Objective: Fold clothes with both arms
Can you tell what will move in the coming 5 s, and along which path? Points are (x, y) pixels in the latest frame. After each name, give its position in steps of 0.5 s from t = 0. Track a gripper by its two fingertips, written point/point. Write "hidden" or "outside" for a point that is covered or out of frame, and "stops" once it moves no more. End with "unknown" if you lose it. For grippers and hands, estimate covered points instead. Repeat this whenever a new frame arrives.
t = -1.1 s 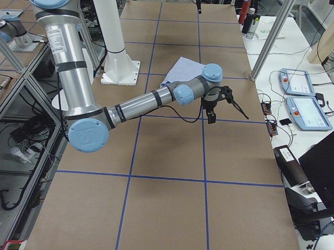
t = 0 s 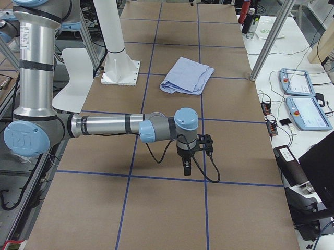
robot's left gripper: (193, 2)/(192, 6) outside/(190, 0) outside outside/(185, 0) outside outside outside stops
robot's right gripper: (186, 156)/(187, 173) (183, 158)/(184, 175) (181, 155)/(181, 172) (179, 156)/(177, 173) (178, 156)/(176, 174) (178, 156)/(177, 174) (179, 156)/(177, 173) (180, 160)/(178, 177) (179, 163)/(177, 181) (177, 164)/(174, 183) (176, 164)/(174, 182)

